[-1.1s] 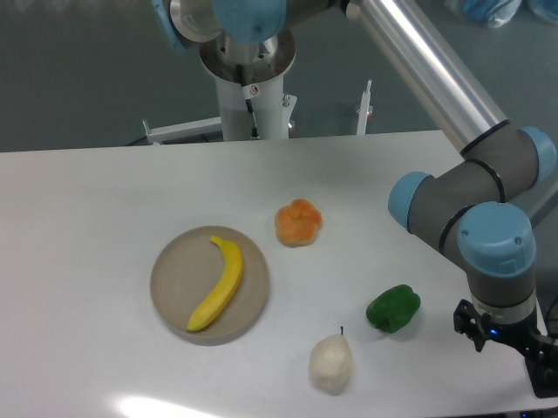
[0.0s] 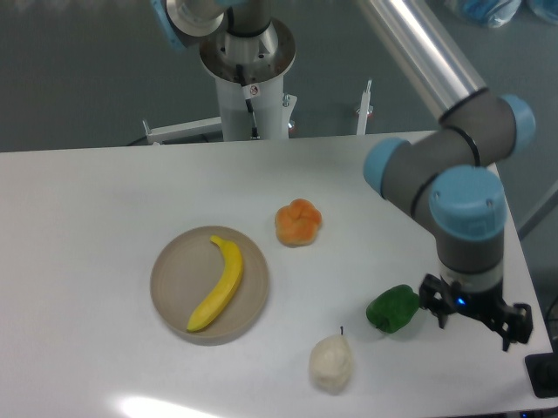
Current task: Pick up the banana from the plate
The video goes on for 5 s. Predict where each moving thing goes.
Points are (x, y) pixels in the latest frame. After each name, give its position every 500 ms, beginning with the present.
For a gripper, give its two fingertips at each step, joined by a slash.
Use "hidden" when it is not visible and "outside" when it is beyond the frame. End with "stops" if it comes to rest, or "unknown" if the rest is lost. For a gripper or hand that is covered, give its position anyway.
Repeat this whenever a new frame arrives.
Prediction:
yellow banana: (222, 285) (222, 285) (222, 285) (222, 285) (222, 285) (222, 285) (221, 286) (220, 288) (262, 279) (336, 278) (385, 277)
gripper: (505, 345)/(446, 323) (390, 303)/(334, 287) (288, 288)/(237, 274) (264, 288)/(218, 274) (255, 286)/(212, 272) (243, 291)/(202, 275) (232, 292)/(214, 285) (230, 293)/(216, 287) (259, 277)/(246, 272) (355, 282)/(339, 277) (412, 280)/(395, 274)

